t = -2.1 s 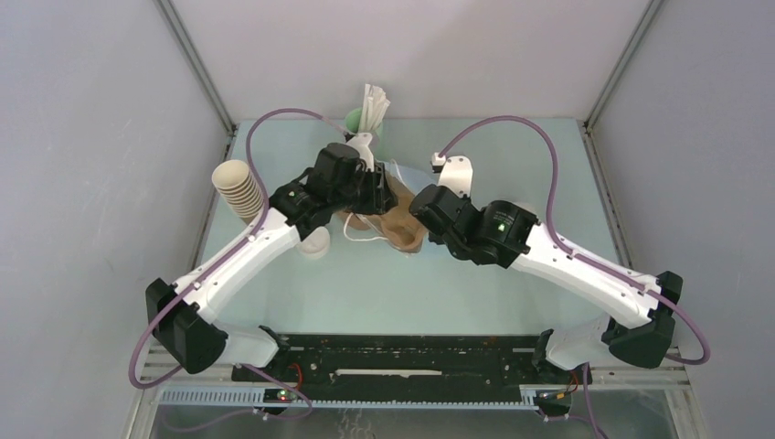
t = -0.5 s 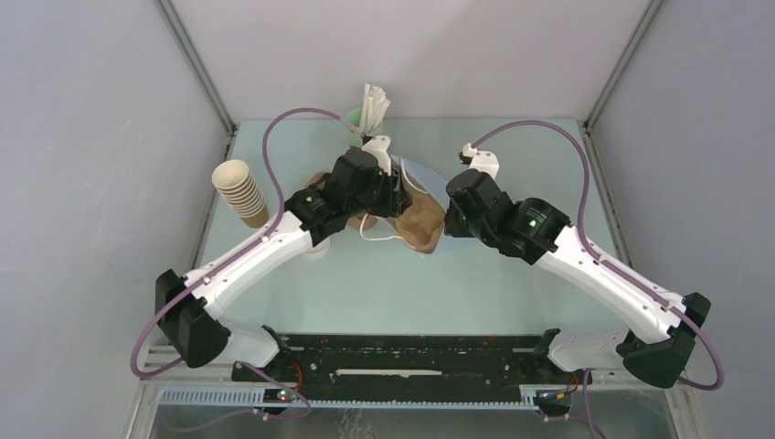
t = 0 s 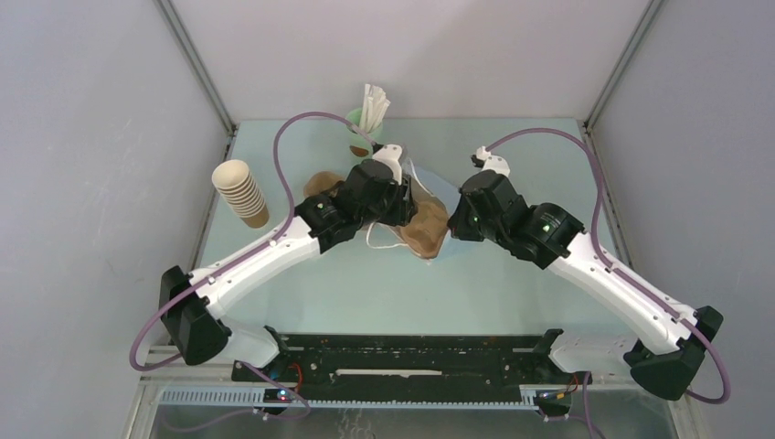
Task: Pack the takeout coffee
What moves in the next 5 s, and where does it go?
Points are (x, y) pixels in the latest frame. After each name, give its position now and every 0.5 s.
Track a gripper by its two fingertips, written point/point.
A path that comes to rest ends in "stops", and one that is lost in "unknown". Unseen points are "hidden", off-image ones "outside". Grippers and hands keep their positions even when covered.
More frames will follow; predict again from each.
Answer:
brown pulp cup carrier: (418, 221) (415, 213) (415, 210) (415, 210) (421, 212) (425, 215) (428, 217) (431, 219) stops
robot's left gripper: (404, 207)/(416, 209) (405, 204)/(409, 205) (399, 196)/(401, 197) (356, 186)/(384, 187) (362, 194)/(378, 195) (378, 193)/(378, 193) (387, 201)/(387, 201) (387, 202)/(387, 202) (387, 202)/(387, 202) (386, 205)/(386, 205) (380, 214)/(380, 214)
robot's right gripper: (450, 223)/(450, 223) (452, 222)/(452, 222) (448, 218)/(448, 218) (448, 222)/(448, 222) (455, 222)/(455, 222) (452, 233)/(468, 227) (439, 252)/(448, 247) (426, 218)/(431, 216) (413, 217)/(425, 209) (418, 215)/(418, 215) (414, 216)/(414, 216)

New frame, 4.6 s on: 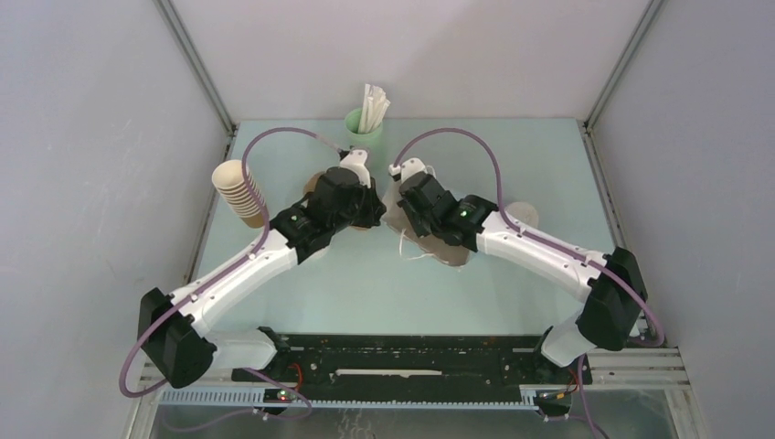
light blue paper bag: (432, 219) (437, 215) (442, 210) (439, 219) (441, 222) (438, 226) (437, 229) (436, 230) (429, 225) (423, 237) (430, 244)
brown pulp cup carrier: (432, 223) (436, 215) (440, 207) (440, 214) (440, 219) (440, 225) (440, 228) (438, 228) (424, 229) hidden hidden
robot's left gripper: (385, 208)/(385, 208) (382, 215)/(382, 215) (387, 222)/(387, 222) (389, 223)/(389, 223) (390, 225)/(390, 225) (385, 237)/(385, 237) (384, 239)/(384, 239) (384, 237)/(384, 237) (382, 222)/(383, 222) (338, 180)/(375, 185) (361, 226)/(393, 228)
robot's right gripper: (418, 218)/(418, 218) (418, 214)/(418, 214) (415, 211)/(415, 211) (401, 220)/(424, 209) (398, 244)/(417, 233) (411, 268)/(434, 245) (447, 253)/(475, 228) (431, 240)/(452, 215) (441, 215)/(441, 215) (455, 224)/(455, 224) (467, 240)/(467, 240)

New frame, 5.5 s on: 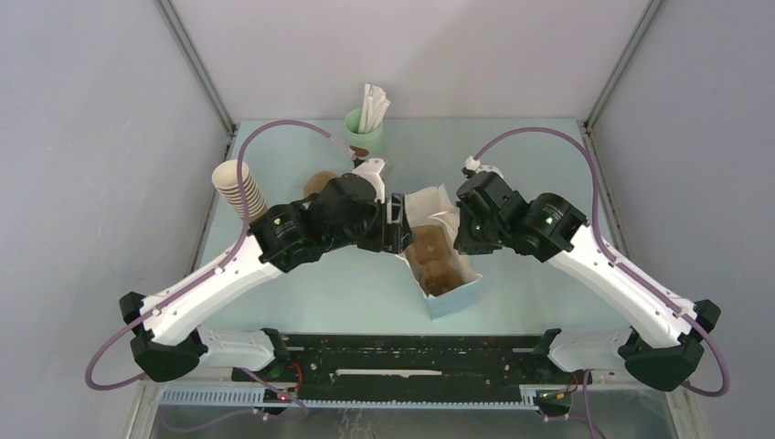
light blue paper bag: (438, 252) (430, 240) (422, 223) (420, 213) (421, 212) (423, 211) (425, 211) (421, 213) stops
brown pulp cup carrier: (432, 260) (425, 247) (418, 220) (415, 208) (416, 213) (417, 219) (418, 221) (414, 221) (415, 225) (415, 230) (421, 226)
robot's left gripper: (387, 232)/(413, 236) (392, 213)/(392, 213) (386, 183)/(386, 183) (393, 190)/(393, 190) (401, 184)/(401, 184) (402, 183)/(402, 183) (401, 185)/(401, 185) (402, 192)/(402, 192) (402, 194)/(402, 194) (401, 195)/(401, 195) (409, 184)/(409, 184)
robot's right gripper: (458, 244)/(458, 244) (455, 225)/(455, 225) (439, 221)/(439, 221) (452, 225)/(452, 225) (453, 225)/(462, 227) (468, 210)/(495, 205) (529, 187)/(572, 193) (505, 206)/(539, 213) (510, 213)/(545, 219) (508, 210)/(543, 216) (498, 193)/(535, 196)

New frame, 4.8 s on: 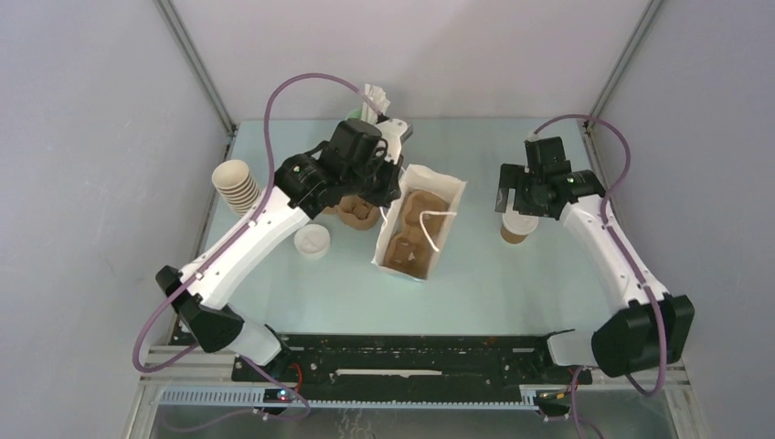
light blue paper bag: (418, 222) (430, 212) (429, 200) (429, 200) (429, 200) (429, 200) (427, 201) (426, 206) (440, 208) (466, 240) (449, 243)
brown pulp cup carrier: (415, 233) (429, 218) (426, 216) (426, 216) (426, 216) (426, 216) (425, 215) (423, 214) (435, 216) (462, 232) (450, 236)
robot's left gripper: (399, 194)/(399, 194) (418, 170)/(425, 175) (353, 165)/(392, 175) (375, 234)/(398, 207) (390, 222)/(402, 201) (403, 215)/(406, 208) (395, 209)/(395, 209) (388, 212)/(388, 212) (411, 221)/(411, 221) (416, 232)/(416, 232) (389, 232)/(389, 232)
robot's right gripper: (502, 207)/(538, 211) (501, 184)/(539, 187) (482, 161)/(516, 160) (476, 166)/(511, 163) (489, 170)/(525, 167) (489, 177)/(525, 173) (491, 176)/(527, 172) (497, 182)/(533, 180) (511, 193)/(549, 194) (522, 196)/(562, 199) (526, 211)/(565, 217)

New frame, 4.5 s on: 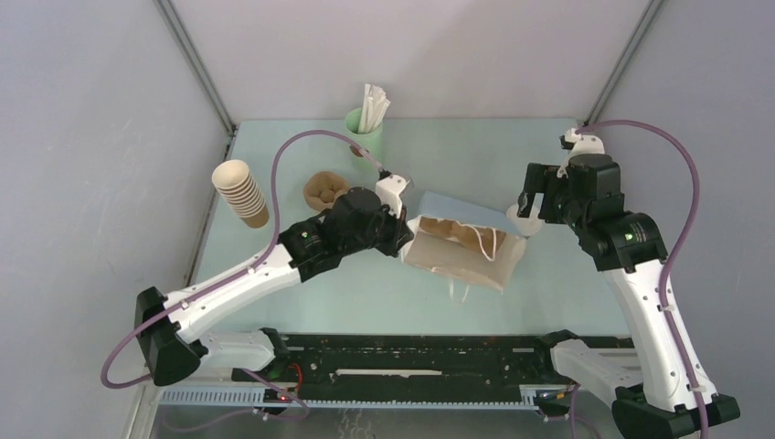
light blue paper bag: (464, 240) (448, 244) (431, 247) stops
brown pulp cup carrier: (460, 233) (449, 236) (437, 239) stops
robot's left gripper: (413, 234)/(413, 234) (387, 233)/(387, 233) (381, 237)/(381, 237) (382, 240)/(382, 240) stops
robot's right gripper: (522, 198)/(562, 201) (526, 213)/(564, 219) (509, 215)/(544, 223) (509, 215)/(542, 222) stops

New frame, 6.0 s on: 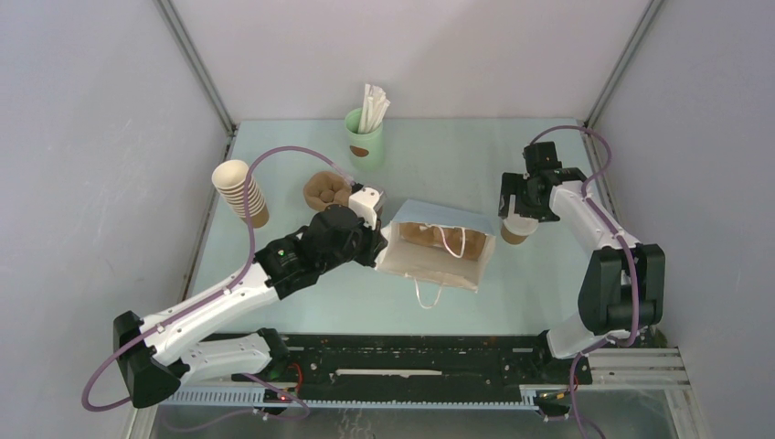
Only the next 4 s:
brown coffee cup with white lid: (518, 223) (518, 223) (518, 223) (519, 222) (521, 218) (520, 219) (521, 214) (518, 202) (512, 196)
robot's right gripper: (505, 216)/(538, 219) (505, 216)/(537, 219) (504, 217)/(535, 218) (505, 216)/(536, 217) (507, 212)/(538, 214) (506, 213)/(538, 214) (507, 211)/(539, 212) (504, 199)/(539, 198) (509, 223)/(539, 206)

